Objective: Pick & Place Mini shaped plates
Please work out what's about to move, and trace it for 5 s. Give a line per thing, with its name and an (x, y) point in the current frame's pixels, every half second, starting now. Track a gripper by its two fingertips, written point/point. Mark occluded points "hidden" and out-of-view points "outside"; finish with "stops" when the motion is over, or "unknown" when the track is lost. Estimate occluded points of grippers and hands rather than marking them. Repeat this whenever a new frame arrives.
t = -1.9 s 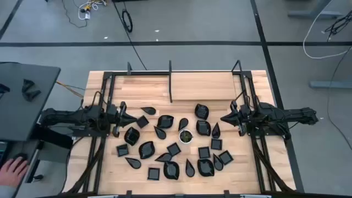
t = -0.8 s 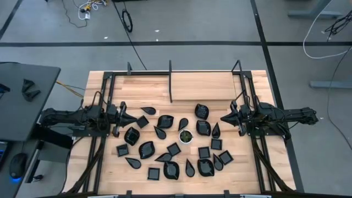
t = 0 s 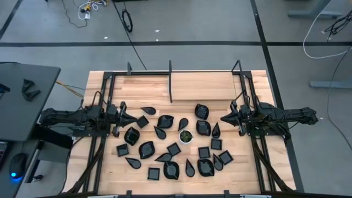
black leaf-shaped plate: (166, 122) (166, 122) (166, 122) (166, 122) (166, 122) (166, 122) (166, 122) (169, 123) (174, 121) (182, 111) (182, 110)
robot's left gripper: (137, 120)/(137, 121) (134, 109)/(134, 110) (141, 111)/(141, 111) (159, 113)/(159, 113) (163, 116)/(166, 118) (161, 112)/(164, 115) (163, 116)/(165, 119) (165, 119)/(165, 119) (172, 118)/(172, 118) (178, 104)/(178, 104) (178, 104)/(178, 104)
robot's right gripper: (220, 120)/(220, 119) (220, 120)/(220, 119) (220, 120)/(220, 119) (220, 120)/(220, 119) (220, 119)/(220, 118) (221, 118)/(221, 117) (221, 118)/(221, 117) (221, 118)/(221, 117) (224, 113)/(224, 113) (217, 104)/(217, 104) (196, 104)/(196, 103)

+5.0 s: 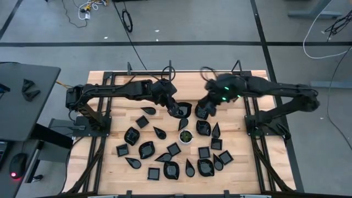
black leaf-shaped plate: (182, 110) (182, 110) (183, 111) (184, 110) (194, 102) (207, 83) (215, 78) (217, 78) stops
robot's left gripper: (178, 104)/(178, 104) (178, 104)/(178, 104) (179, 104)/(179, 104) (180, 103)/(180, 103) (184, 97)/(186, 100) (185, 100)/(187, 103) (185, 99)/(187, 102) (185, 99)/(187, 102) (185, 99)/(187, 102) (182, 101)/(184, 105) (168, 109)/(170, 112)
robot's right gripper: (197, 103)/(197, 103) (188, 104)/(188, 102) (188, 107)/(188, 103) (187, 105)/(187, 104) (201, 97)/(201, 97) (213, 80)/(213, 80) (221, 75)/(221, 75) (223, 75)/(224, 75) (220, 72)/(223, 70) (207, 79)/(209, 76) (220, 120)/(222, 118)

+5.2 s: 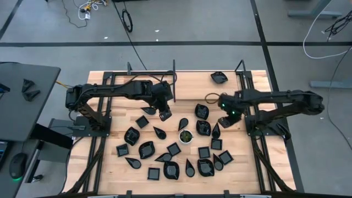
black teardrop plate: (216, 131) (216, 131) (216, 131) (216, 133) (215, 123) (197, 94) (189, 81) (188, 78) stops
robot's left gripper: (168, 108)/(170, 112) (169, 107)/(171, 111) (170, 107)/(172, 110) (170, 107)/(172, 110) (170, 110)/(172, 113) (162, 106)/(163, 110) (159, 95)/(161, 99) (157, 89)/(161, 92) (158, 89)/(162, 92) (159, 95)/(162, 98) (157, 98)/(160, 103)
robot's right gripper: (226, 128)/(230, 126) (217, 129)/(221, 128) (217, 131)/(219, 130) (218, 132)/(218, 132) (216, 121)/(216, 120) (198, 92)/(198, 92) (191, 77)/(191, 77) (188, 77)/(189, 77) (188, 76)/(190, 75) (189, 71)/(192, 69) (200, 95)/(202, 93)

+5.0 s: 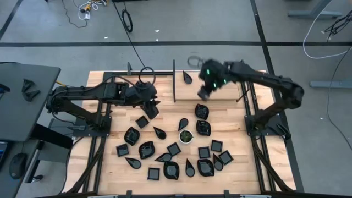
black square plate: (217, 146) hidden hidden hidden (217, 146) (216, 144) (213, 132) (209, 112) (206, 92) stops
robot's left gripper: (157, 98)/(160, 103) (156, 105)/(158, 110) (155, 110)/(157, 115) (155, 109)/(157, 114) (155, 108)/(157, 113) (155, 108)/(157, 113) (156, 107)/(158, 112) (157, 107)/(159, 112) (159, 99)/(162, 104) (161, 90)/(164, 94) (161, 89)/(164, 93)
robot's right gripper: (200, 95)/(202, 93) (218, 144)/(220, 142) (218, 161)/(217, 156) (215, 154)/(214, 148) (217, 155)/(216, 149) (216, 150)/(216, 149) (218, 148)/(218, 148) (215, 127)/(215, 127) (205, 92)/(205, 92) (205, 93)/(205, 92) (205, 95)/(206, 91)

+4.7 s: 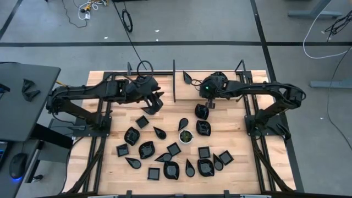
black leaf-shaped plate: (203, 128) (203, 128) (203, 128) (203, 128) (203, 128) (204, 128) (206, 122) (213, 99) (219, 76) stops
robot's left gripper: (161, 89)/(164, 93) (161, 90)/(164, 94) (161, 97)/(163, 101) (155, 104)/(156, 109) (155, 105)/(157, 110) (157, 104)/(159, 109) (157, 104)/(159, 109) (161, 100)/(163, 105) (160, 91)/(163, 95) (160, 87)/(163, 91) (160, 87)/(163, 91)
robot's right gripper: (205, 93)/(205, 92) (208, 97)/(209, 93) (214, 112)/(217, 109) (213, 129)/(218, 129) (208, 131)/(212, 132) (210, 130)/(210, 130) (213, 117)/(213, 117) (220, 78)/(220, 78) (226, 71)/(226, 71) stops

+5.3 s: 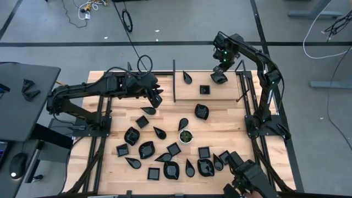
black teardrop plate: (218, 162) (218, 162) (218, 162) (218, 162) (218, 162) (213, 153) (206, 142) (196, 113) (188, 77) stops
robot's left gripper: (160, 87)/(163, 91) (161, 85)/(164, 89) (159, 90)/(162, 95) (157, 95)/(159, 99) (158, 106)/(160, 111) (158, 109)/(160, 114) (158, 108)/(160, 113) (160, 101)/(162, 106) (157, 86)/(160, 90) (156, 78)/(159, 81) (155, 71)/(159, 74)
robot's right gripper: (223, 73)/(226, 71) (205, 77)/(205, 76) (200, 107)/(200, 107) (221, 145)/(222, 144) (216, 157)/(218, 153) (214, 157)/(214, 156) (211, 152)/(211, 152) (196, 99)/(196, 99) (187, 70)/(187, 70) stops

